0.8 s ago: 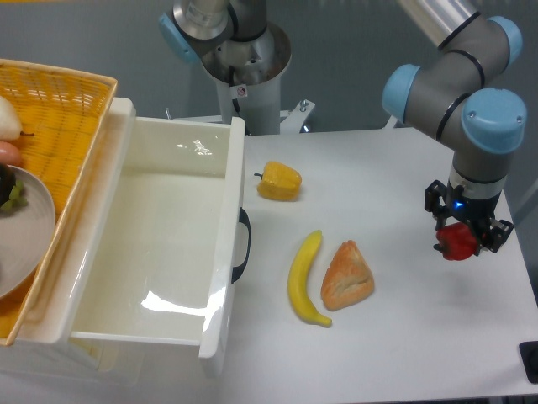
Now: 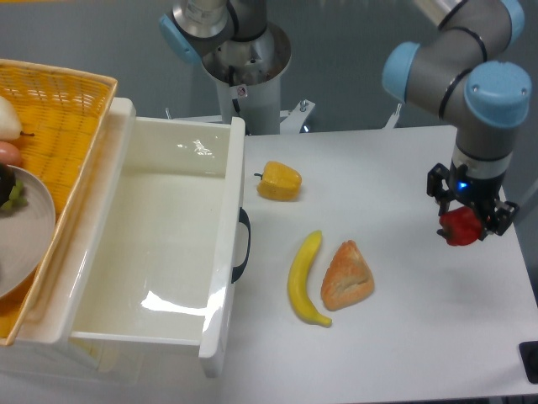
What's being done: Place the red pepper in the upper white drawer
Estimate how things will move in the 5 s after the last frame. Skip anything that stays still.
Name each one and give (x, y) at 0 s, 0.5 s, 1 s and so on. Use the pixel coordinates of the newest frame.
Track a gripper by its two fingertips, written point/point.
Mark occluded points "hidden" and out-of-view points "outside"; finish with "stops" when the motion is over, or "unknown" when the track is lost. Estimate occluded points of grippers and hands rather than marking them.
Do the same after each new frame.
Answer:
red bell pepper: (461, 226) (422, 209) (382, 191) (317, 196) (245, 208) (172, 221) (163, 231) (158, 237) (157, 239) (164, 244) (175, 240)
gripper: (478, 234)/(449, 218) (447, 215)/(417, 198) (401, 196)/(370, 180) (332, 199)/(302, 180) (234, 216)/(212, 192) (183, 237)/(168, 210) (172, 247)/(160, 219) (172, 251)/(162, 223) (165, 255)/(156, 226) (167, 256)/(156, 223) (167, 260)/(153, 217)

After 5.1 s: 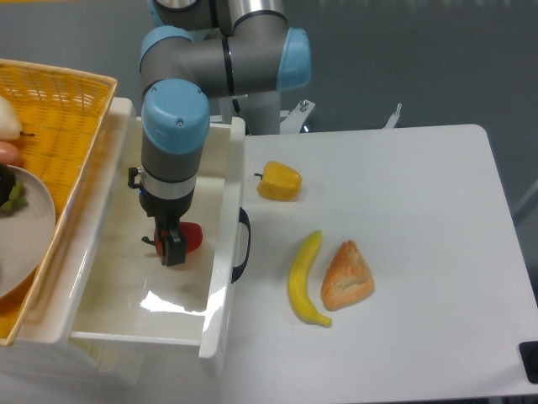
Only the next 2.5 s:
gripper: (167, 259)/(153, 216) (166, 249)/(151, 206) (204, 236)/(174, 201) (317, 230)/(269, 202) (429, 248)/(379, 226) (446, 266)/(403, 242)

